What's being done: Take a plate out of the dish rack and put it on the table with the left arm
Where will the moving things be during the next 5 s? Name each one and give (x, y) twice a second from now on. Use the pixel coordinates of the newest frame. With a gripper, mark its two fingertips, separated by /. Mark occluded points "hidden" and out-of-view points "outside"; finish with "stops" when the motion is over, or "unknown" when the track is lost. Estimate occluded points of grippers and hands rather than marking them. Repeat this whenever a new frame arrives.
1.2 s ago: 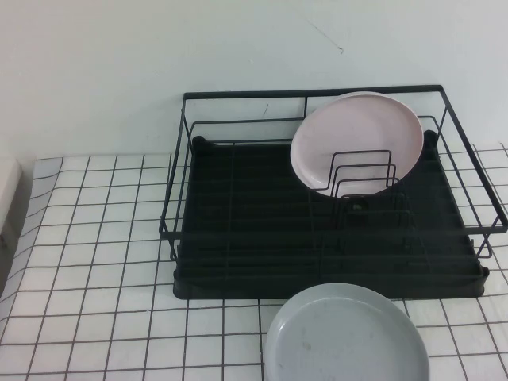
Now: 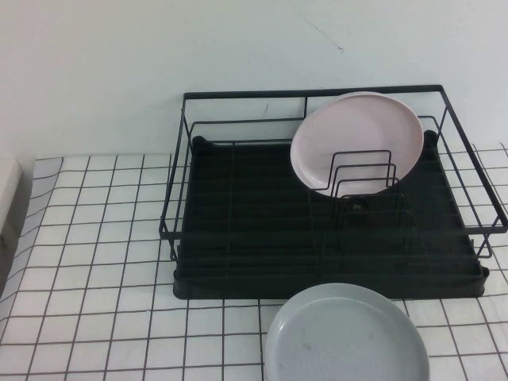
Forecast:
robot's left gripper: outside outside outside outside outside outside outside (79, 238)/(79, 238) (226, 110)/(247, 135) (293, 106)/(312, 134) (300, 100)/(317, 122)

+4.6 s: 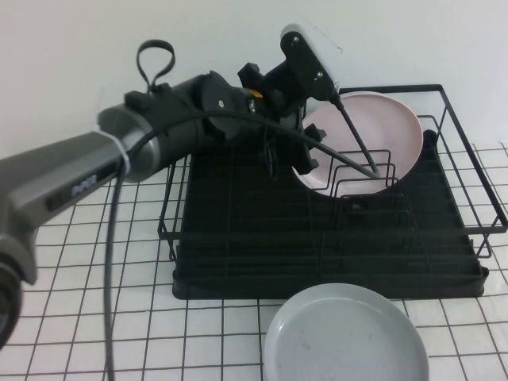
pink plate: (356, 144) (359, 145) (370, 136) (397, 116) (372, 233) (352, 332) (348, 356) stops
robot's left gripper: (292, 102)/(311, 128) (302, 109)/(314, 124) (314, 96)/(317, 100) (332, 93)/(336, 97) (288, 280)/(292, 285) (282, 277)/(291, 286) (264, 245)/(272, 252) (192, 130)/(192, 130) (148, 117)/(148, 117) outside outside

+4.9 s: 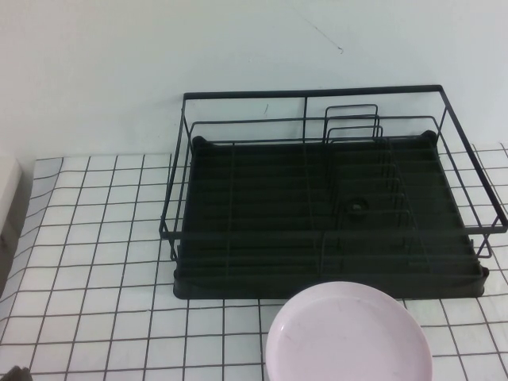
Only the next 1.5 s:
robot's left gripper: (4, 376)/(4, 376) outside outside outside

